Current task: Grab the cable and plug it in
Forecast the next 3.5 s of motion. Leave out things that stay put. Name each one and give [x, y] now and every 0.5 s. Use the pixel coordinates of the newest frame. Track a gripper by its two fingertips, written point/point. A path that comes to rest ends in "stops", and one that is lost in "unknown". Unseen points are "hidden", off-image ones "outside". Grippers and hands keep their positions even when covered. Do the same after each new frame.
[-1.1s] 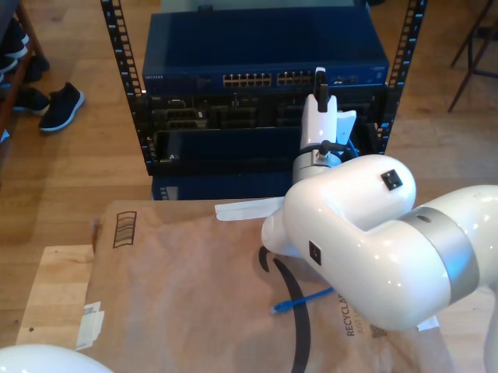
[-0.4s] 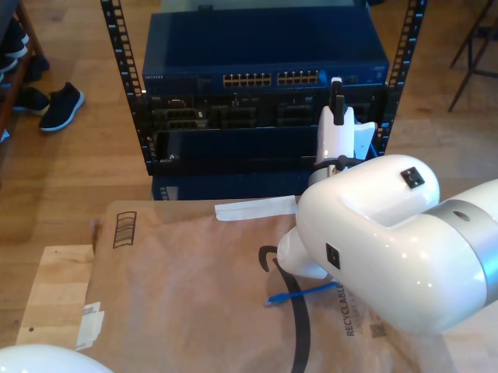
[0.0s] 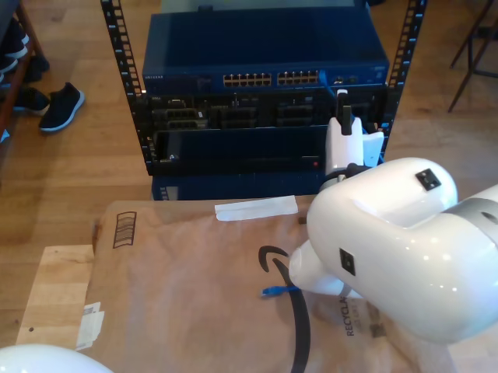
robot's right gripper: [342, 100]/[341, 115] [326, 94]/[330, 122] [391, 84]/[409, 127] [464, 127]/outside outside outside outside outside

